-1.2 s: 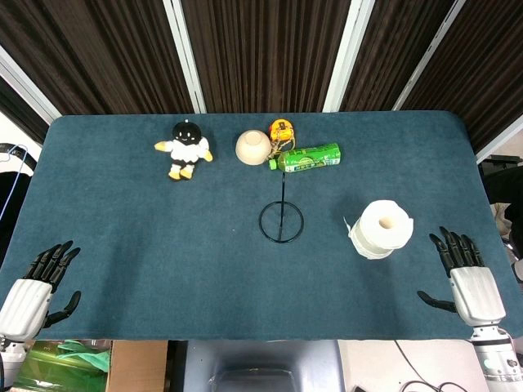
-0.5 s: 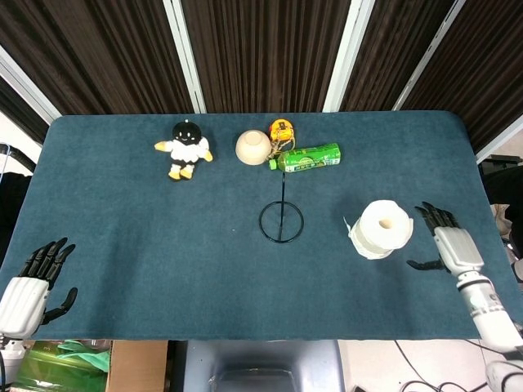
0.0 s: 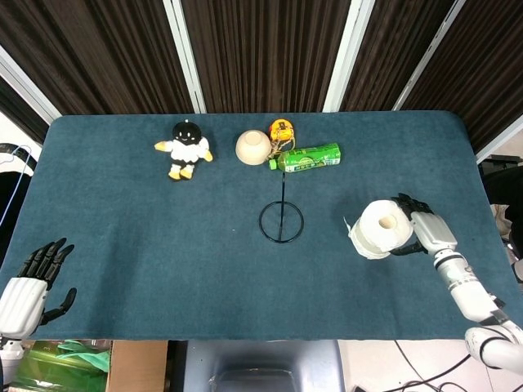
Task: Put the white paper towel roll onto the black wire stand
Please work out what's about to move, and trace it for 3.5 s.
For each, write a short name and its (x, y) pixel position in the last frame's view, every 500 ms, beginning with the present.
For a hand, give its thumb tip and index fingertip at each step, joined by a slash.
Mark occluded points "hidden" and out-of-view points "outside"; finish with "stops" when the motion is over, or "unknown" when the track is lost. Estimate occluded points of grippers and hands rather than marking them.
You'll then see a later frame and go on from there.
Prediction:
white paper towel roll: (382, 229) (376, 229) (377, 209) (355, 178) (316, 165) (295, 175) (291, 192) (273, 214)
right robot hand: (391, 252)/(391, 198) (382, 250)/(383, 203) (382, 234)/(391, 181) (363, 211)/(377, 147) (325, 200)/(338, 132) (302, 206)/(312, 142) (301, 214)/(310, 155) (313, 218)/(317, 156)

